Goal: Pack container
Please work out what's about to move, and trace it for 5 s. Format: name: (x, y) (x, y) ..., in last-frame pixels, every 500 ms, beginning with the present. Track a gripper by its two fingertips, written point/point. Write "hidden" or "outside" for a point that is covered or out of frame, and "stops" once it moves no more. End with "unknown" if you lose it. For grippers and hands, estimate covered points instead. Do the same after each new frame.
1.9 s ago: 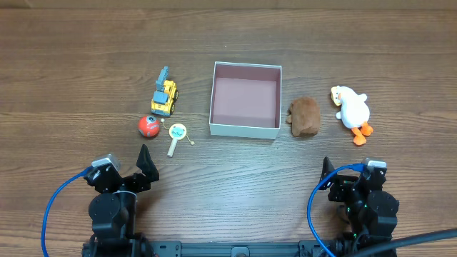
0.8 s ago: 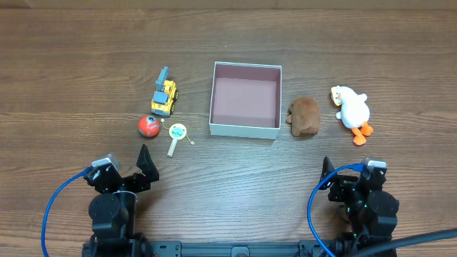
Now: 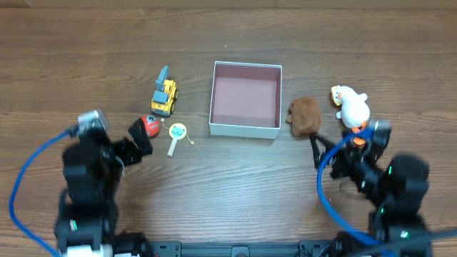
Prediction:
brown plush animal: (305, 116) (305, 116) (305, 116) (284, 107) (258, 94) (238, 87) (233, 94) (232, 98) stops
white plush duck: (353, 114) (353, 114) (353, 114) (353, 114) (353, 114) (353, 114) (353, 114) (353, 114) (352, 114) (342, 100) (260, 86)
robot's left gripper: (105, 134)/(140, 122) (104, 92)/(140, 79) (107, 95)/(143, 82) stops
robot's right gripper: (312, 136)/(342, 132) (319, 89)/(352, 98) (297, 104)/(328, 112) (304, 120)/(307, 121) (289, 94)/(294, 95) (234, 97)/(239, 98) (217, 93)/(249, 94) (301, 55)/(339, 66) (343, 106)/(375, 118) (338, 103)/(347, 108) (255, 92)/(264, 94)

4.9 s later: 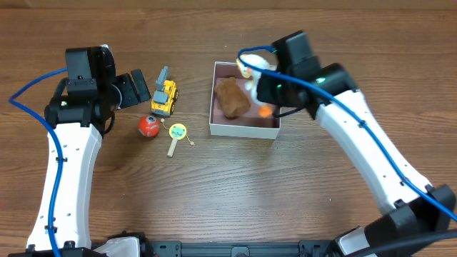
white plush duck: (259, 84) (263, 96) stops
yellow toy excavator: (164, 94) (164, 94) (164, 94) (164, 94) (170, 87) (178, 78) (186, 70) (244, 84) (260, 109) (254, 114) (251, 117)
robot's left gripper: (107, 95)/(143, 83) (107, 95)/(143, 83) (110, 95)/(145, 82) (136, 78)/(167, 78) (161, 103)/(180, 108) (160, 105)/(178, 108) (173, 73)/(192, 78) (234, 81)/(251, 91) (251, 96)/(255, 113) (242, 86)/(256, 118) (164, 79)/(201, 90)
robot's right gripper: (260, 89)/(269, 91) (250, 97)/(275, 106) (308, 53)/(345, 71) (352, 73)/(386, 98) (353, 76)/(386, 101) (353, 77)/(387, 102) (353, 77)/(387, 102) (352, 79)/(387, 104) (352, 81)/(386, 106) stops

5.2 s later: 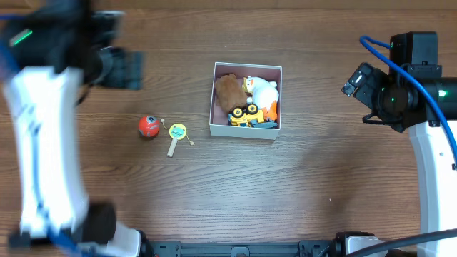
red ball: (149, 126) (149, 126) (147, 128) (146, 133) (146, 138) hidden hidden (148, 117) hidden hidden (222, 109)
robot's left gripper: (99, 76)/(144, 77) (112, 117)/(145, 111) (137, 121)/(164, 121) (143, 127)/(153, 127) (135, 132)/(157, 132) (141, 133)/(160, 133) (140, 128)/(160, 128) (145, 118)/(154, 118) (211, 75)/(221, 80) (223, 109)/(239, 118) (196, 93)/(218, 104)

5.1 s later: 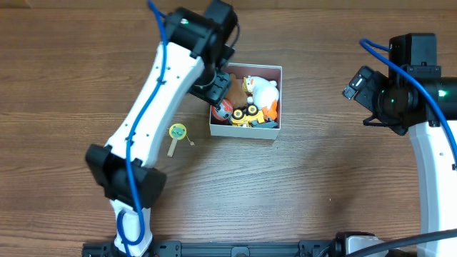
yellow rattle drum with wooden handle: (176, 136) (176, 136) (176, 136) (176, 136) (176, 136) (177, 137) (178, 137) (202, 125) (244, 100) hidden (250, 100)
robot's left gripper: (194, 91)/(217, 102) (197, 90)/(197, 90) (223, 109)/(223, 109) (219, 121)/(219, 121) (166, 109)/(182, 112) (163, 138)/(183, 142) (172, 150)/(177, 151) (174, 106)/(176, 106) (251, 93)/(252, 93) (229, 92)/(261, 97) (84, 97)/(132, 82)
robot's right gripper: (353, 89)/(388, 114) (353, 89)/(388, 114) (353, 89)/(388, 114) (353, 90)/(388, 114) (353, 89)/(388, 114) (353, 90)/(388, 115) (353, 90)/(388, 114) (352, 90)/(388, 115) (352, 91)/(388, 115) (352, 93)/(388, 117) (345, 82)/(384, 97)

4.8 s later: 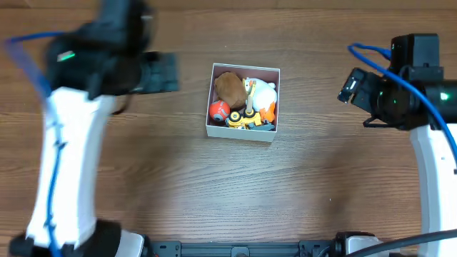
robot's left gripper: (135, 82)/(180, 77) (67, 106)/(116, 89) (67, 106)/(117, 88) (67, 106)/(117, 88) (67, 106)/(117, 88) (67, 106)/(117, 88) (62, 90)/(111, 72) (91, 147)/(130, 133) (109, 157)/(143, 146) stops
robot's right gripper: (345, 90)/(382, 108) (356, 90)/(399, 101) (354, 91)/(396, 102) (331, 152)/(368, 155) (325, 148)/(358, 152) (328, 147)/(363, 150) stops

